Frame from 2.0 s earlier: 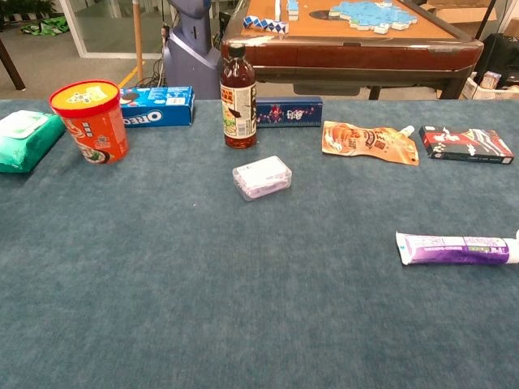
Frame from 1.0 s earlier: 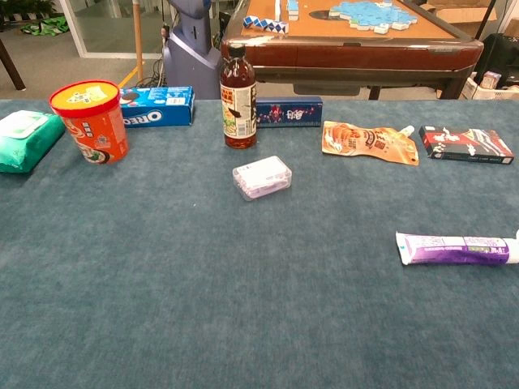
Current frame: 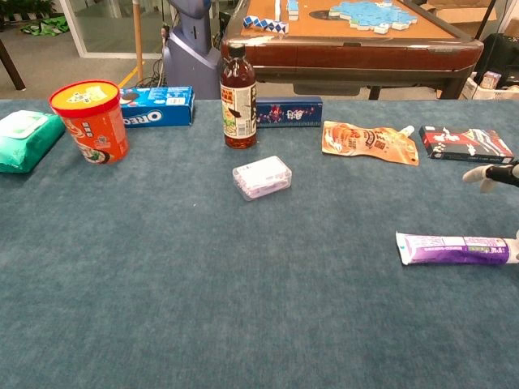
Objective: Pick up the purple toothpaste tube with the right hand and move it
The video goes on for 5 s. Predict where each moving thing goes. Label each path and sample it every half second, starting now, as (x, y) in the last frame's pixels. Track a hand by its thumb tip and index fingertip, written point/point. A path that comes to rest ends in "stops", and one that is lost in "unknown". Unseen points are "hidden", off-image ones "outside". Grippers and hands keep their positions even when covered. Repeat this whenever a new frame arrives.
purple toothpaste tube: (460, 250) (444, 243) (431, 236) (427, 234) (427, 234) (420, 238) (421, 242) (421, 242) (423, 243) (424, 241) (421, 225)
right robot hand: (517, 256)/(464, 178) (466, 225)/(422, 156) (412, 209)/(370, 143) (421, 208)/(371, 134) (438, 234)/(383, 162) (425, 266)/(364, 193) (435, 254)/(392, 203) (431, 256)/(407, 224) (432, 256)/(418, 232) (428, 251)/(425, 230) (421, 235)/(421, 213)

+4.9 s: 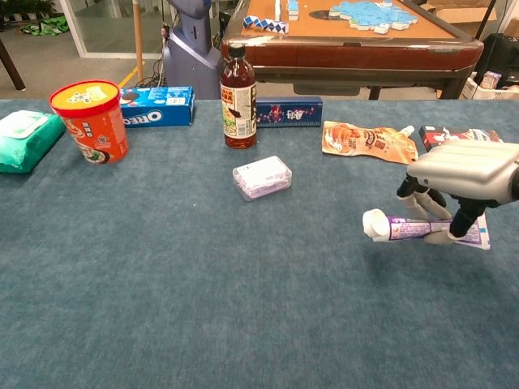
purple toothpaste tube: (426, 229) (403, 207) (343, 196) (304, 194) (289, 192) (285, 186) (277, 176) (277, 169) (280, 165) (280, 164) (269, 170)
left robot hand: outside (0, 166)/(54, 93) (58, 186)/(135, 113) (118, 215)/(204, 154) (139, 227)/(226, 172) (131, 227)/(215, 172) (129, 222)/(212, 166) (128, 218)/(209, 160) (125, 216)/(203, 158) (113, 194)/(179, 128) (89, 104)/(135, 79)
right robot hand: (425, 239)/(425, 218) (404, 217)/(403, 194) (345, 206)/(341, 182) (307, 204)/(303, 181) (292, 202)/(288, 180) (289, 196)/(286, 173) (280, 185)/(279, 163) (279, 177)/(280, 155) (281, 173)/(282, 151) (281, 171)/(284, 148) (271, 179)/(275, 155)

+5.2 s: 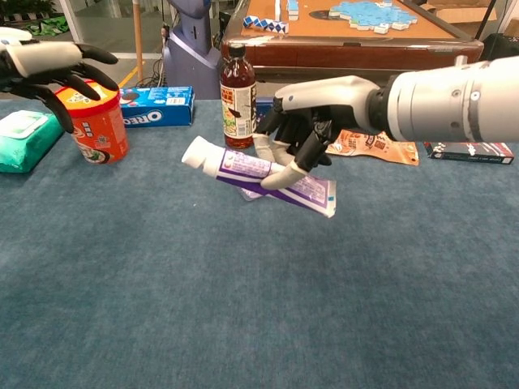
purple toothpaste tube: (260, 175) (217, 182) (173, 176) (128, 169) (99, 159) (91, 156) (96, 162) (143, 187) (212, 229) (218, 242) (209, 256)
left robot hand: (80, 53)/(117, 60) (49, 6)/(96, 32) (62, 0)/(109, 20) (65, 0)/(111, 14) (83, 0)/(121, 29) (95, 1)/(134, 35) (93, 5)/(137, 40) (82, 8)/(126, 40) (65, 15)/(108, 43) (67, 29)/(103, 49) (68, 55)/(92, 54)
right robot hand: (263, 185)/(268, 160) (217, 193)/(230, 169) (172, 188)/(191, 166) (126, 180)/(148, 162) (97, 171)/(122, 155) (86, 167)/(111, 152) (86, 171)/(113, 156) (132, 196)/(155, 178) (207, 238)/(216, 215) (233, 238)/(223, 205) (275, 197)/(237, 125)

